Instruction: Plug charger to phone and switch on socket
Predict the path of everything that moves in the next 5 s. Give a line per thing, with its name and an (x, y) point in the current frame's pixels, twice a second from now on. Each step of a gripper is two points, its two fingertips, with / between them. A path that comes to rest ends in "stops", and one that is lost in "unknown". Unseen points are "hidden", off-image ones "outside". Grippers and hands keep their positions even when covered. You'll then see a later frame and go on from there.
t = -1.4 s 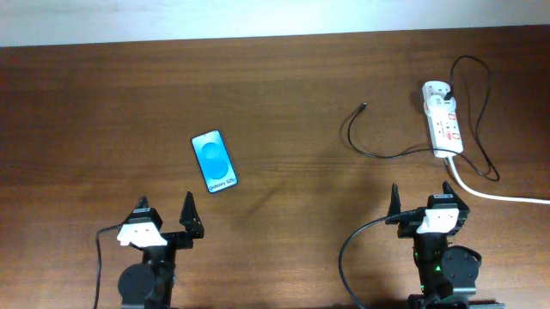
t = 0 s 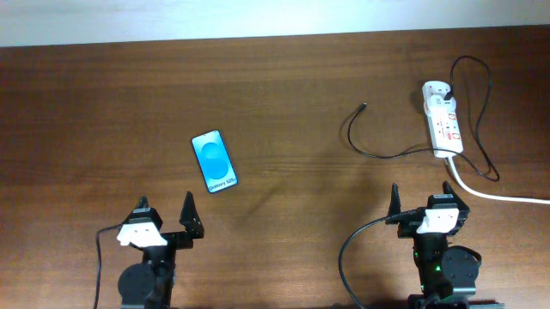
robot's left gripper: (145, 200)/(188, 194) (142, 201)/(184, 193) (142, 200)/(185, 193) (139, 188)/(183, 180) (134, 155)/(181, 144) (174, 153)/(215, 140) (192, 163)/(228, 147) (194, 167)/(228, 152) (195, 171)/(229, 157) (197, 171)/(228, 158) (200, 172)/(226, 160)

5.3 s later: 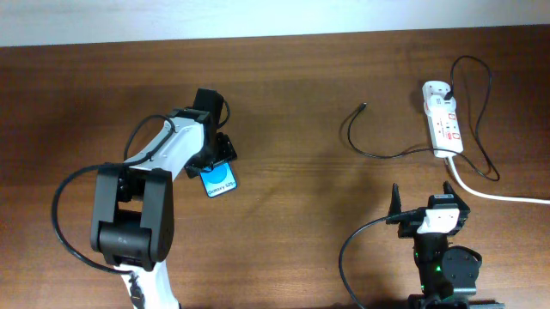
blue-screen Galaxy smartphone: (213, 166) (213, 166) (213, 167) (213, 167) (213, 167) (217, 169) (230, 168) (246, 165) (261, 166) (271, 163) (276, 159)
robot's left gripper: (200, 173)/(227, 161) (196, 175)/(231, 160) (198, 176)/(229, 161) (199, 180)/(233, 164) (201, 179)/(227, 166) (206, 182)/(232, 168) (217, 179)/(242, 163) (247, 176)/(270, 156) (255, 180)/(277, 157) (262, 177)/(282, 152) (271, 173)/(287, 145)

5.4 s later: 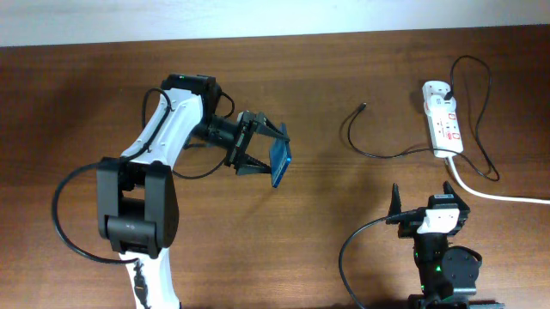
blue-screen Galaxy smartphone: (280, 155) (280, 155) (280, 155) (280, 144) (281, 132) (281, 131) (281, 130) (281, 131) (280, 131) (282, 128) (299, 121)
robot's left gripper: (275, 169)/(289, 140) (275, 169)/(289, 139) (275, 169)/(289, 139) (276, 159)/(290, 132) (276, 143)/(290, 119) (276, 143)/(290, 119) (276, 143)/(290, 119) (276, 144)/(290, 118) (277, 144)/(290, 117) (275, 144)/(288, 117) (239, 111)/(255, 79)
robot's right gripper: (397, 186)/(445, 184) (397, 186)/(445, 184) (397, 186)/(445, 184) (397, 185)/(445, 184) (372, 189)/(404, 182) (320, 168)/(358, 157) (270, 139)/(306, 139) (270, 131)/(299, 133) (273, 131)/(287, 132) (279, 136)/(282, 136) (301, 123)/(302, 123)

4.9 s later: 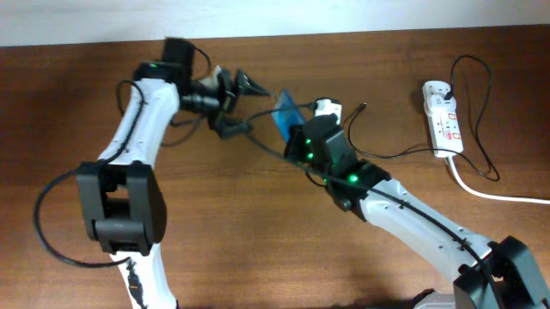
blue-screen Galaxy smartphone: (290, 122) (331, 123) (342, 135) (290, 150) (263, 156) (262, 167) (252, 168) (259, 131) (266, 118) (269, 124) (268, 112)
black charger cable plug: (362, 107) hidden (362, 107) (362, 107) (362, 107) (362, 107) (362, 107) hidden hidden hidden (321, 128)
robot's left gripper: (253, 126)/(269, 93) (96, 155)/(150, 147) (179, 162)/(188, 143) (269, 161)/(264, 130) (265, 149)/(263, 139) (265, 156)/(265, 155) (249, 167)/(249, 165) (269, 129)/(269, 128) (271, 111)/(272, 110) (275, 123)/(275, 122) (279, 111)/(279, 110)
robot's right gripper: (294, 127)/(295, 127) (330, 130)/(331, 130) (362, 148)/(362, 149) (284, 150)/(284, 151) (269, 161)/(269, 162) (267, 155)/(271, 172) (304, 142)/(335, 153) (343, 106)/(368, 116) (346, 113)/(364, 119) (354, 122)/(354, 122) (310, 175)/(310, 175)

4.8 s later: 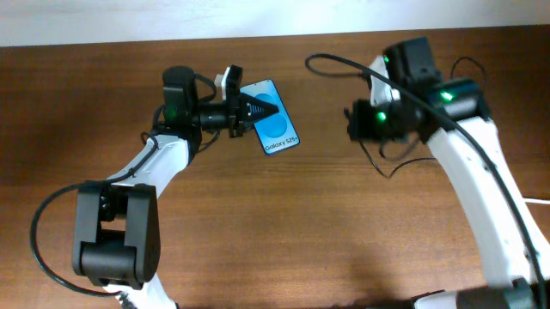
blue-screen Galaxy smartphone: (270, 117) (266, 106) (256, 100) stops
black charger cable plug: (347, 113) (291, 145) (272, 140) (270, 140) (270, 141) (270, 141) (272, 139) (271, 140) (270, 137) (272, 141) (272, 146)
robot's left gripper: (277, 110)/(277, 109) (281, 100)/(281, 99) (260, 94)/(260, 93) (260, 94)/(260, 93) (261, 96)/(261, 95) (261, 96)/(261, 95) (261, 95)/(261, 94) (261, 95)/(261, 94) (262, 94)/(262, 93) (264, 93)/(264, 92) (269, 96)/(269, 95)
robot's right gripper: (351, 134)/(351, 134) (285, 173)/(285, 173) (279, 156)/(279, 155) (276, 161)/(276, 161) (276, 161)/(276, 161) (276, 160)/(276, 160) (278, 158)/(278, 158) (276, 159)/(276, 159) (273, 156)/(274, 156) (271, 143)/(276, 142) (268, 154)/(295, 146)

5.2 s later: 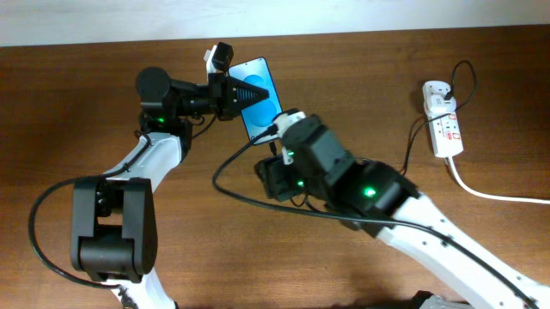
blue-screen Galaxy smartphone: (256, 100) (255, 101) (249, 90) (275, 95) (343, 106) (342, 126) (292, 154) (290, 155) stops
black charger cable plug: (272, 148) hidden hidden (299, 146) (352, 155) (344, 171) (292, 191) (290, 190) stops
robot's left gripper: (268, 94)/(267, 94) (267, 95)/(267, 94) (263, 85)/(263, 85) (276, 97)/(276, 97) (385, 96)/(386, 96) (313, 130)/(313, 129) (300, 153)/(301, 152) (293, 155)/(303, 152) (279, 153)/(306, 146) (277, 152)/(307, 144) (273, 152)/(303, 145)
robot's right gripper: (257, 169)/(283, 158) (271, 152)/(272, 152) (265, 142)/(265, 141) (273, 162)/(309, 146) (437, 194)/(497, 181) (392, 169)/(454, 161) (342, 149)/(400, 145) (356, 137)/(413, 141) (360, 133)/(414, 144) (342, 133)/(393, 142) (340, 133)/(392, 142)

